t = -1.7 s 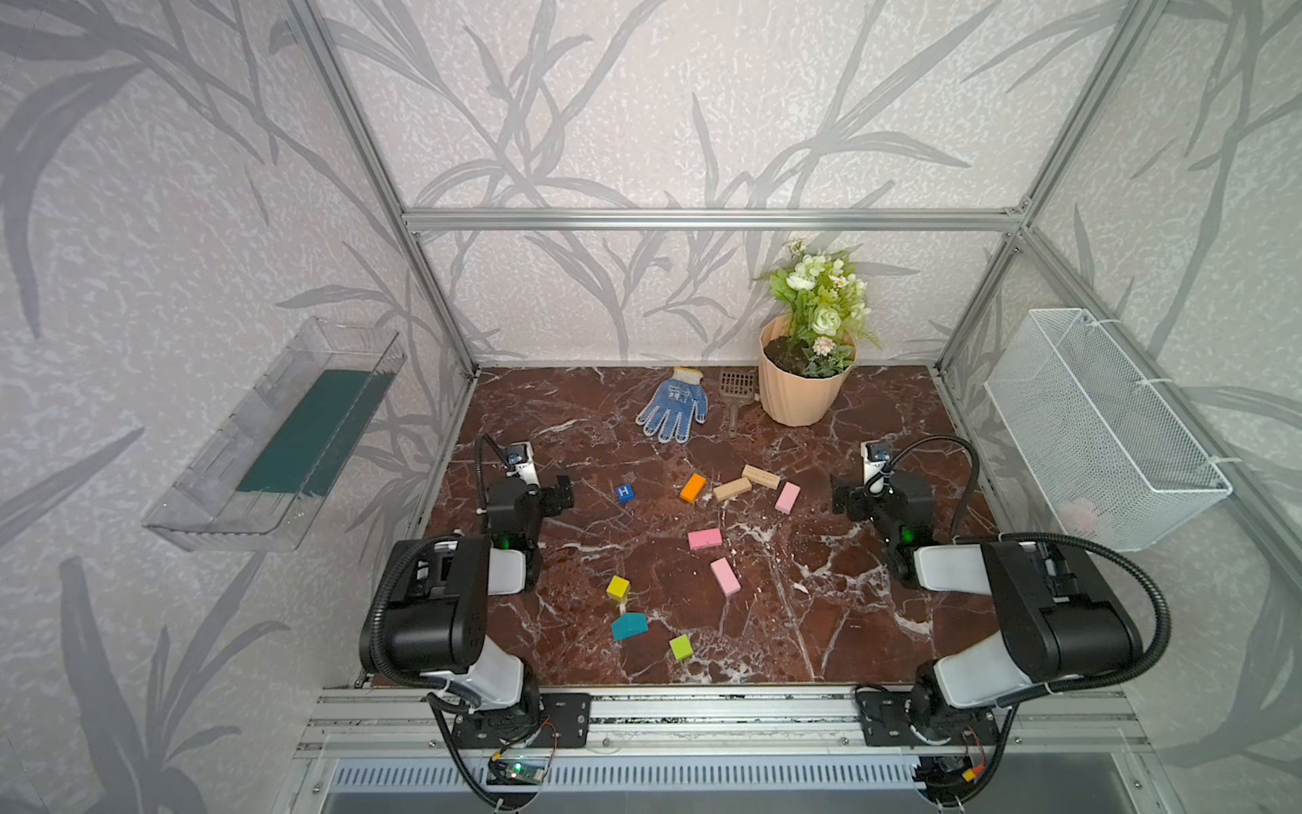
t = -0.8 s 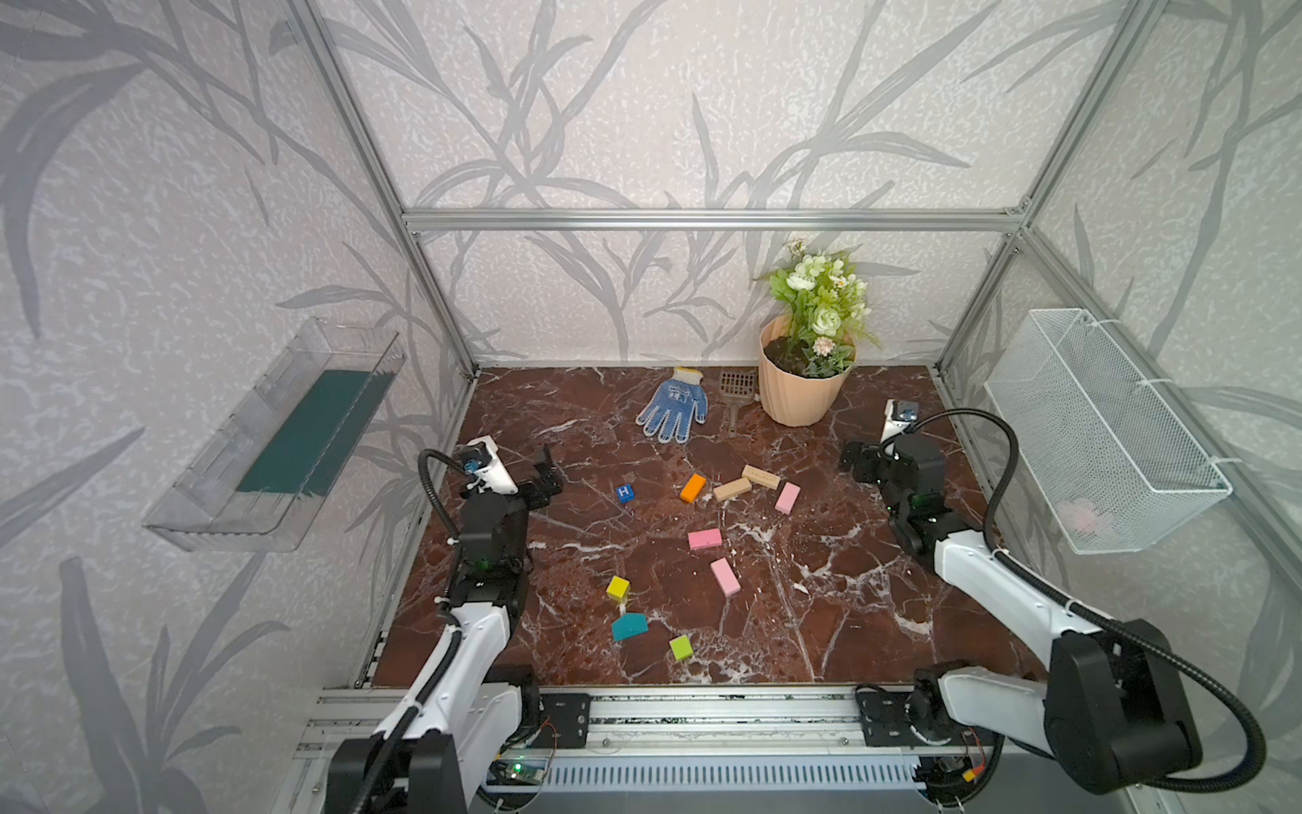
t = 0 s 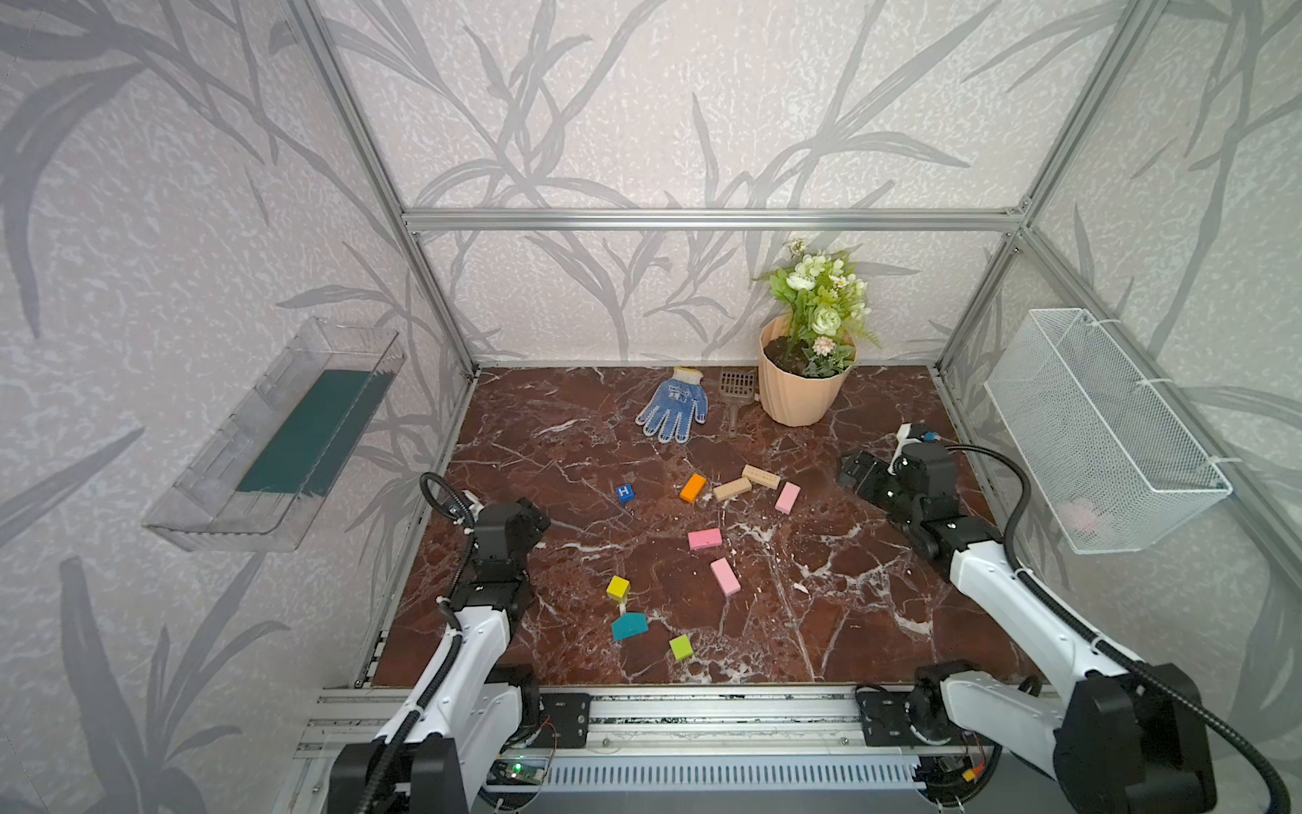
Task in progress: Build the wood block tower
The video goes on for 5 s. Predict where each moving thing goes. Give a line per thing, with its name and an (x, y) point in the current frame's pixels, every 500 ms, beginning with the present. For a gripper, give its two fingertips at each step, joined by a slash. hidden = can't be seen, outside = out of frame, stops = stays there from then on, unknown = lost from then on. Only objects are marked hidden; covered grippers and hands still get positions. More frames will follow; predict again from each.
pink block: (787, 497) (787, 497) (787, 497) (787, 497) (787, 497) (787, 497) (787, 497) (798, 505) (802, 514) (805, 522) hidden
robot's right gripper: (837, 457)/(876, 478) (757, 449)/(799, 460) (730, 460)/(767, 467) (732, 463)/(771, 467) (738, 461)/(780, 467) (739, 469)/(780, 476) (743, 468)/(777, 475) (758, 483)/(792, 489) (768, 499)/(803, 505) (742, 504)/(777, 507) (742, 516)/(778, 518)

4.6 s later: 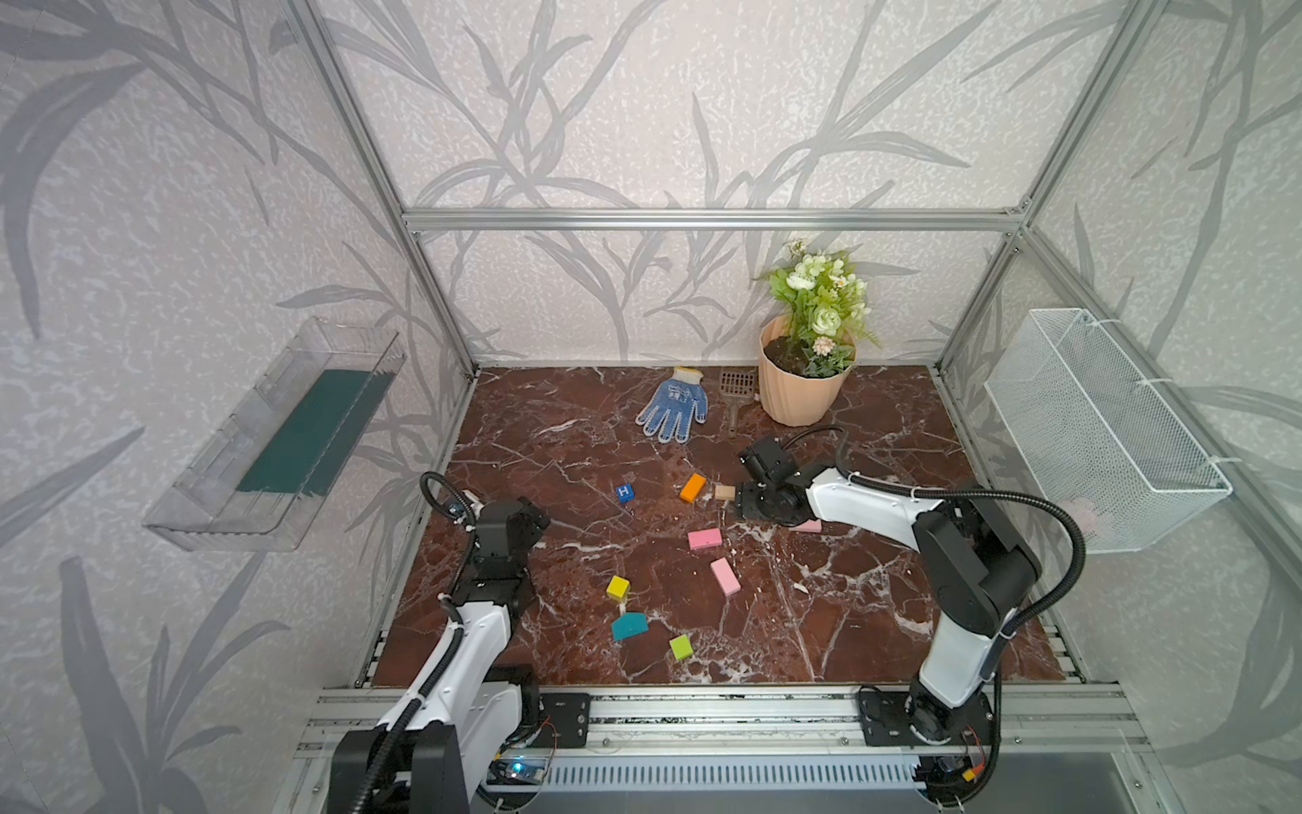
robot's right gripper: (739, 506)/(774, 509) (744, 517)/(780, 520) (765, 517)/(801, 521) (758, 503)/(793, 506) (760, 485)/(795, 489) (758, 485)/(796, 487) (760, 483)/(802, 486) (732, 478)/(778, 484) (743, 461)/(790, 467) (755, 458)/(800, 467) (714, 483)/(757, 486)

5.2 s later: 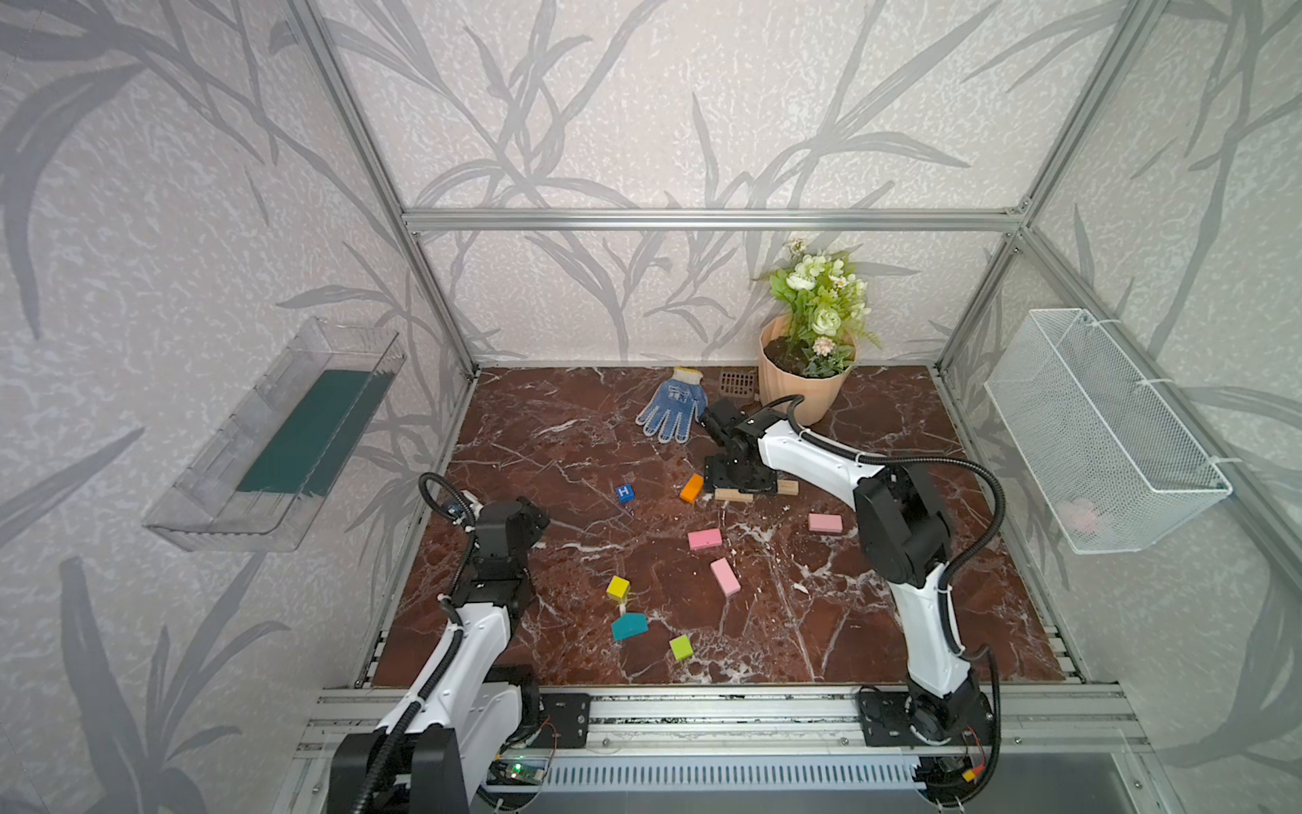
natural wood block: (734, 492) (734, 493) (732, 496) (743, 504) (763, 513) (774, 509) (778, 506) stops
robot's right gripper: (713, 486)/(755, 489) (712, 488)/(753, 492) (713, 491)/(747, 495) (726, 503)/(760, 505) (748, 514)/(784, 517) (757, 506)/(793, 512) (762, 503)/(796, 509) stops

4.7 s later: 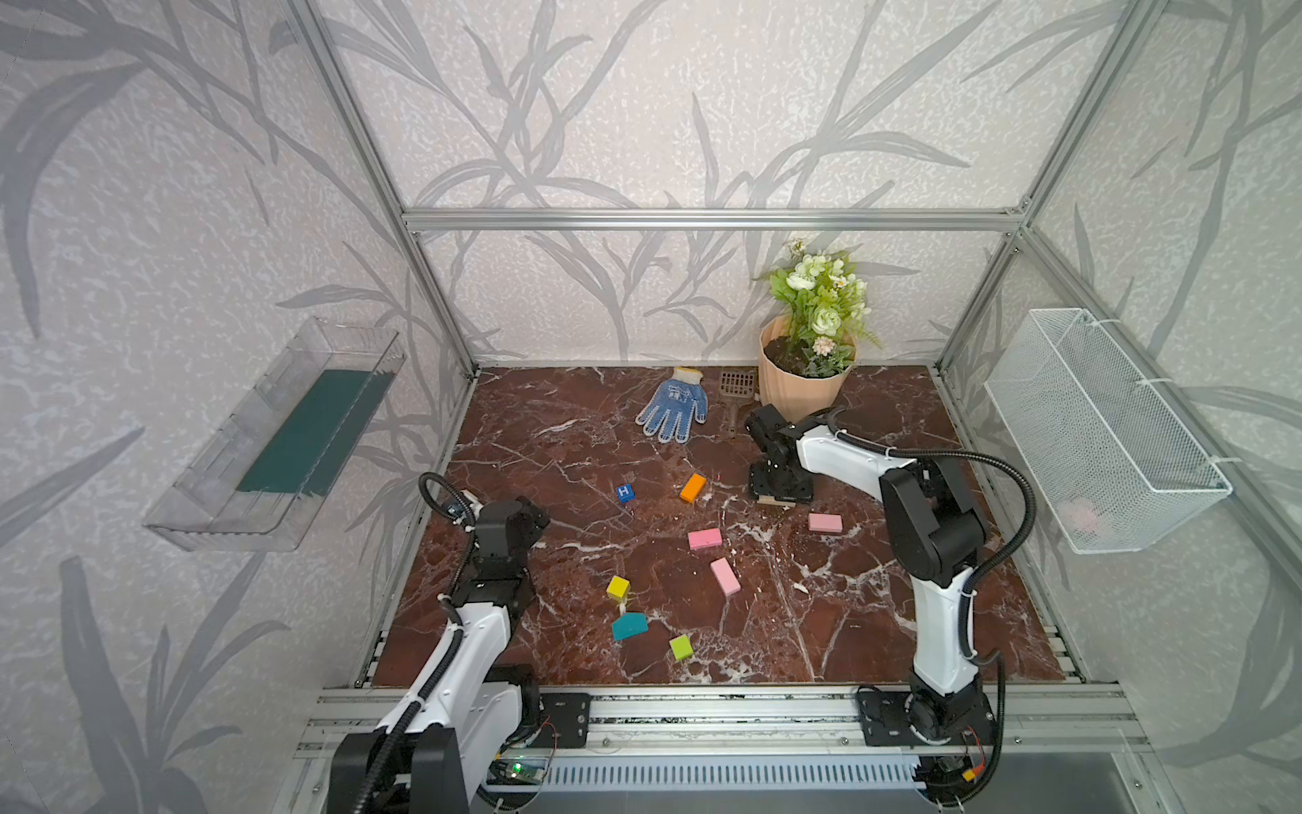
robot's left gripper: (490, 536)/(524, 501) (490, 536)/(524, 501) (490, 536)/(524, 501) (490, 536)/(524, 501) (490, 536)/(525, 501) (488, 540)/(526, 502) (565, 497)/(599, 475) (716, 524)/(751, 529) (754, 539)/(786, 546) (755, 534)/(781, 539) (752, 521)/(776, 525)
robot's right gripper: (759, 497)/(794, 500) (764, 495)/(799, 499) (764, 495)/(798, 498) (763, 495)/(797, 499) (760, 502)/(797, 504) (776, 485)/(820, 489) (836, 461)/(850, 466) (803, 462)/(813, 463) (786, 465)/(794, 465) (776, 467)/(785, 467) (777, 471)/(785, 470)

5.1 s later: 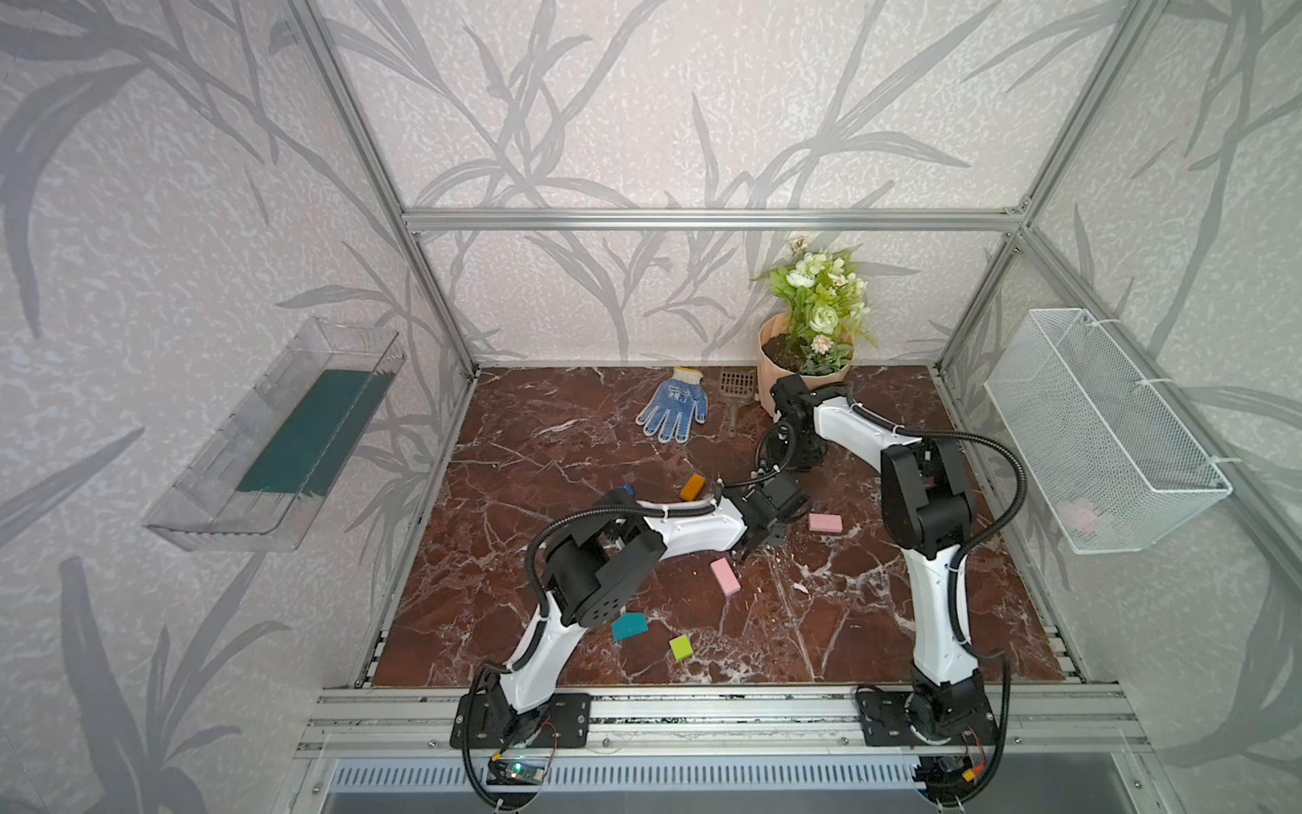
robot's left gripper: (750, 520)/(774, 523) (748, 515)/(770, 517) (746, 513)/(768, 515) (738, 506)/(759, 507) (737, 505)/(758, 506) (725, 488)/(747, 490) (725, 465)/(746, 468) (731, 466)/(751, 469) (730, 472)/(749, 476) stops
robot's right gripper: (777, 472)/(784, 472) (777, 477)/(784, 477) (777, 480)/(784, 480) (776, 480)/(784, 480) (774, 480)/(783, 479) (803, 468)/(816, 469) (812, 504)/(822, 505) (807, 512)/(817, 514) (804, 513)/(812, 515) stops

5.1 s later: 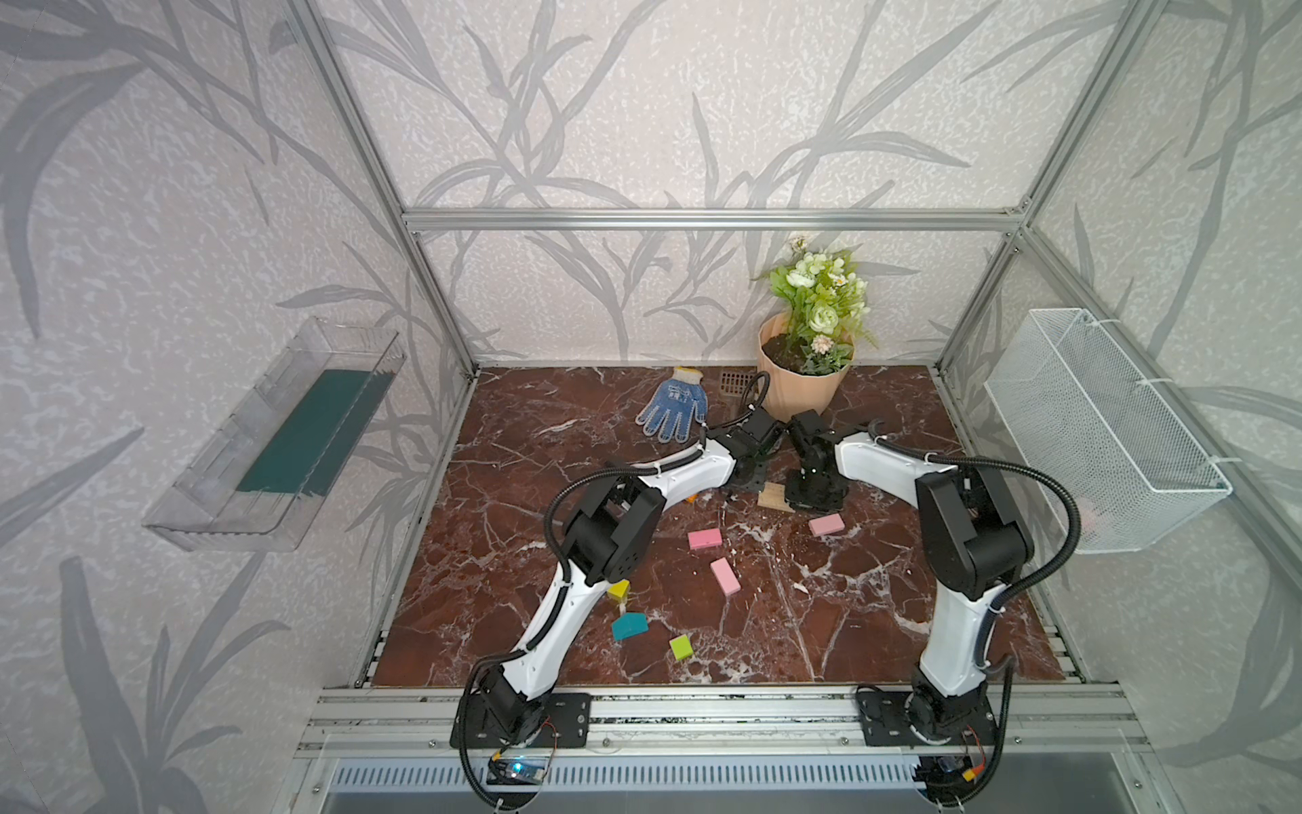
robot's left gripper: (736, 476)/(753, 479) (736, 476)/(753, 479) (737, 476)/(754, 479) (731, 466)/(748, 469) (584, 472)/(640, 468) (506, 524)/(561, 503) stops
robot's right gripper: (796, 510)/(804, 511) (795, 509)/(803, 510) (795, 508)/(804, 510) (809, 497)/(829, 501) (836, 506)/(883, 534) (859, 493)/(890, 524) (824, 506)/(863, 538) (806, 513)/(838, 536) (806, 509)/(826, 523) stops

